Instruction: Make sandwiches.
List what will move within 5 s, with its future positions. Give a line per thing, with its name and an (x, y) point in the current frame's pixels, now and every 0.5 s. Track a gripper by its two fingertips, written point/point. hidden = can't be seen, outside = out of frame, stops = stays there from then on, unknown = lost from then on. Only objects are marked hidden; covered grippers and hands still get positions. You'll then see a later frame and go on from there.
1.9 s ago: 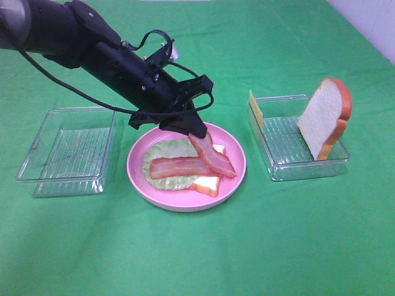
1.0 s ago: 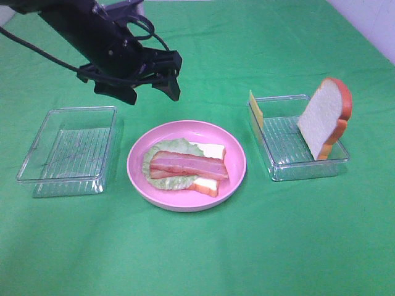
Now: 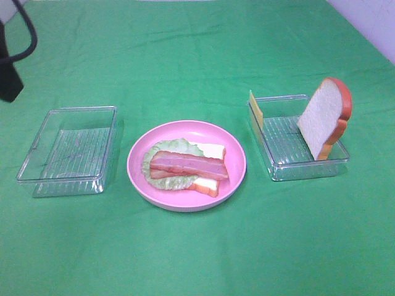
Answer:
right gripper: outside outside outside (389, 92)/(394, 99) (354, 66)/(384, 71) (296, 57)/(331, 60) (252, 76)/(282, 77) (242, 101)/(269, 102) (243, 111)/(267, 111) (243, 114)/(263, 113) (246, 113)/(260, 112)

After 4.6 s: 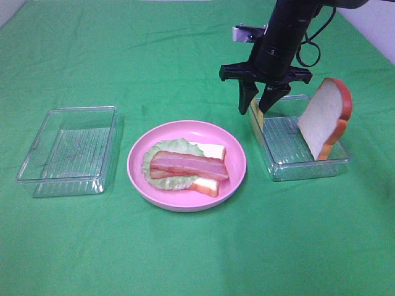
yellow cheese slice: (256, 115) (256, 114) (256, 113) (222, 113) (175, 115) (160, 145) (178, 150) (184, 154) stops
right gripper: (243, 114)/(262, 113) (247, 112)/(260, 112) (252, 110)/(257, 110) (220, 107)/(224, 107) (176, 103)/(179, 105) (167, 136)/(171, 136) (192, 143)/(196, 143) (192, 146)/(222, 139) (230, 107)/(269, 99) (274, 79)/(315, 73) (292, 90)/(331, 86)

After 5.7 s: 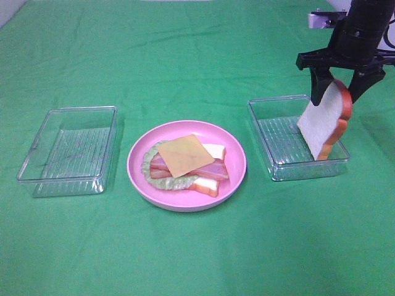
white bread slice: (325, 118) (319, 109) (296, 90) (251, 97) (200, 125) (173, 139) (175, 139) (179, 144) stops
right gripper: (316, 105)/(352, 103) (325, 95)/(335, 93) (306, 76)/(316, 76) (265, 84)/(274, 88) (214, 115)/(222, 123) (187, 132)/(194, 141) (186, 132)/(200, 145) (184, 141)/(212, 160) (207, 142)/(244, 154) (272, 134)/(319, 133) outside

